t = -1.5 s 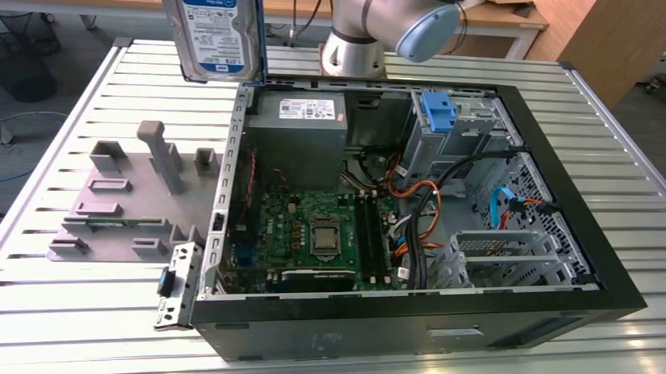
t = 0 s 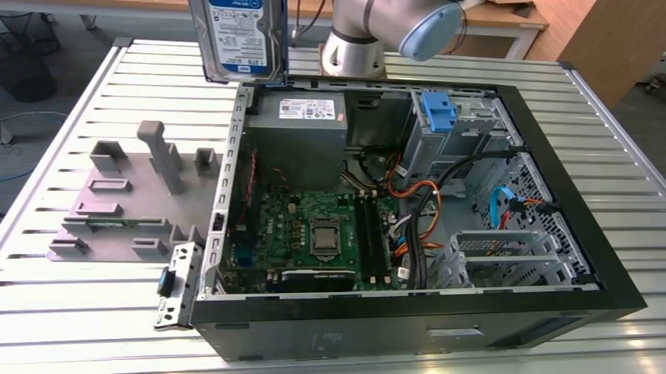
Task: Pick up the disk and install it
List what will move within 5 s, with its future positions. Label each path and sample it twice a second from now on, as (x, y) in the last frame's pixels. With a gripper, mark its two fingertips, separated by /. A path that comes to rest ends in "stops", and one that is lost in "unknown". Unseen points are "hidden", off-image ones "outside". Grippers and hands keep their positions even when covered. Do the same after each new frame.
hard disk in blue caddy: (239, 24) (248, 24) (256, 25) (265, 25) (273, 26) (281, 27) (287, 28) (290, 29) (291, 30) stops
gripper: outside/(212, 6) outside/(220, 6) outside/(229, 6) outside/(240, 5) outside/(250, 5) outside/(259, 5) outside/(265, 5) outside/(269, 5) outside/(270, 6) stops

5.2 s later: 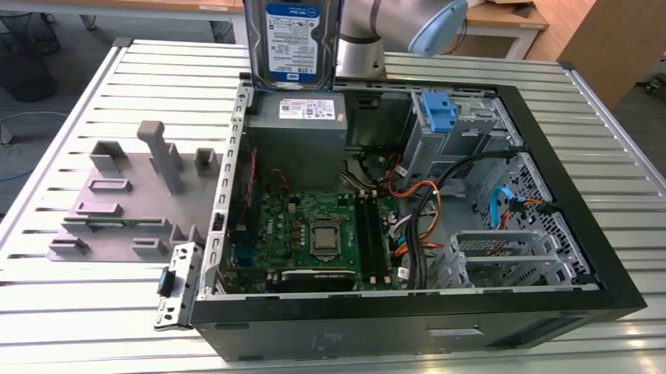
hard disk in blue caddy: (293, 34) (295, 36) (298, 38) (303, 39) (308, 40) (313, 42) (320, 42) stops
gripper: outside/(272, 11) outside/(273, 12) (277, 1)/(276, 14) (282, 2)/(281, 14) (288, 3)/(287, 15) (294, 3)/(294, 16) (302, 4)/(302, 16) stops

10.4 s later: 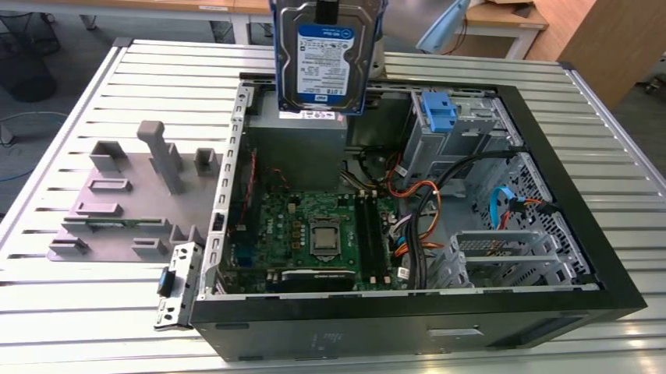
hard disk in blue caddy: (326, 55) (326, 58) (327, 60) (330, 60) (337, 61) (344, 62) (352, 62) (361, 62) (369, 63) (377, 63) (385, 64)
gripper: (307, 17)/(307, 31) (308, 20)/(308, 34) (308, 21)/(308, 35) (312, 21)/(312, 35) (318, 21)/(319, 35) (326, 21)/(326, 35) (333, 21)/(335, 35) (343, 21)/(344, 35) (352, 21)/(354, 34) (361, 20)/(363, 34) (369, 20)/(372, 34)

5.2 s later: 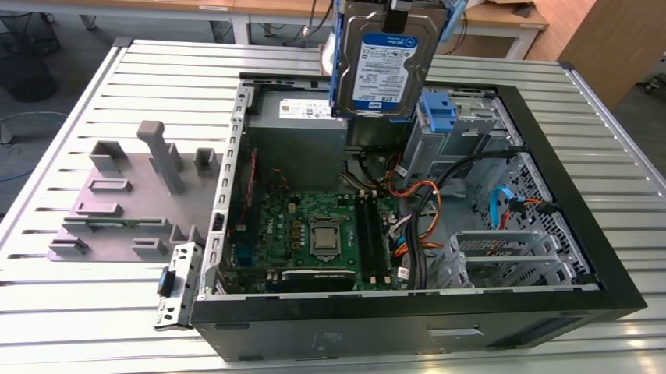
hard disk in blue caddy: (388, 64) (390, 64) (392, 66) (392, 68) (394, 72) (394, 75) (396, 80) (397, 84) (399, 89) (400, 94) (401, 99)
gripper: (372, 20)/(375, 34) (375, 20)/(378, 33) (376, 20)/(379, 34) (376, 22)/(379, 36) (378, 26)/(381, 41) (379, 31)/(382, 45) (381, 36)/(384, 51) (382, 41)/(386, 56) (384, 46)/(387, 62) (385, 51)/(389, 67) (387, 55)/(390, 72)

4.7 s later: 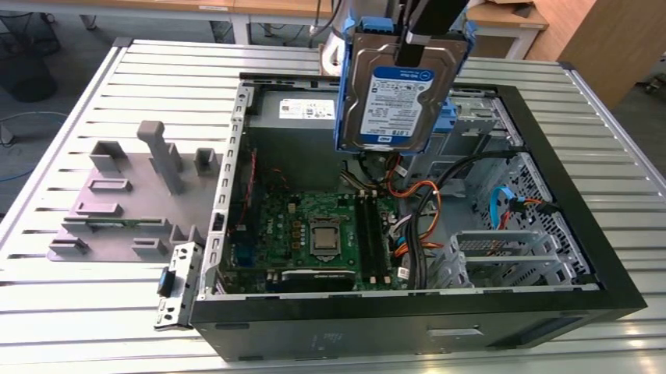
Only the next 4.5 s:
hard disk in blue caddy: (401, 96) (402, 101) (403, 106) (405, 112) (407, 118) (409, 124) (410, 131) (412, 138) (413, 144) (415, 151)
gripper: (386, 52)/(389, 69) (387, 57)/(391, 74) (389, 63)/(393, 80) (391, 68)/(395, 86) (392, 74)/(397, 93) (394, 80)/(399, 99) (396, 87)/(401, 107) (398, 93)/(403, 114) (401, 101)/(406, 122) (403, 108)/(409, 131)

